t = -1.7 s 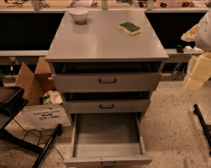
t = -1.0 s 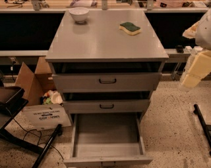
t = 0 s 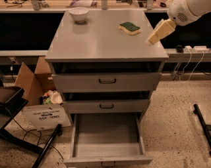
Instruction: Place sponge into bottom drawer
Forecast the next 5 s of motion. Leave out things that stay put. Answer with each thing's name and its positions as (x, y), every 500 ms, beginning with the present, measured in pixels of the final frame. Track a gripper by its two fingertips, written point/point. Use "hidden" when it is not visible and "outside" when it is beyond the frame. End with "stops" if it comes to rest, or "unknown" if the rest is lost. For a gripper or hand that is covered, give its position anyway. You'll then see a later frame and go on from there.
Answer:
green and yellow sponge: (130, 29) (130, 29) (130, 29) (130, 29) (130, 29) (130, 29) (129, 28) (128, 27) (127, 26) (128, 25) (144, 29)
robot gripper with yellow fingers: (148, 44)/(149, 38) (143, 41)/(145, 35) (133, 35)/(135, 31) (123, 30)/(125, 27) (117, 28)/(119, 25) (118, 28)/(120, 25) (121, 31)/(125, 26) (123, 33)/(128, 26) (124, 32)/(128, 25) (127, 30)/(130, 24) (145, 34)/(146, 28)

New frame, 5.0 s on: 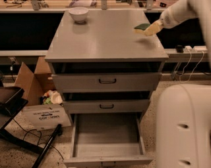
green and yellow sponge: (144, 29) (160, 46) (176, 64) (186, 75) (187, 74) (182, 75) (160, 90) (138, 109) (128, 118) (120, 125) (111, 131)
robot gripper with yellow fingers: (145, 34)/(146, 28) (162, 52)/(164, 45) (179, 71)/(181, 63) (190, 82)/(192, 74) (190, 81)/(192, 73) (184, 84)/(188, 74) (159, 99)/(165, 90) (136, 117)/(143, 109) (127, 126)/(133, 118) (119, 132)/(125, 125) (111, 137)/(116, 131)

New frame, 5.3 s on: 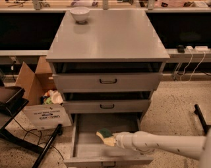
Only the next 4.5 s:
green and yellow sponge: (105, 135) (100, 136) (99, 136) (99, 136) (100, 136) (101, 142) (102, 147) stops
robot gripper with yellow fingers: (104, 141)/(109, 135) (99, 141)/(104, 135) (97, 141)/(103, 136) (98, 141)/(103, 136) (98, 140)/(103, 135) (95, 142)/(100, 136) (93, 144)/(98, 138) (101, 152)/(104, 145) (111, 161)/(114, 154) (119, 167)/(121, 160)

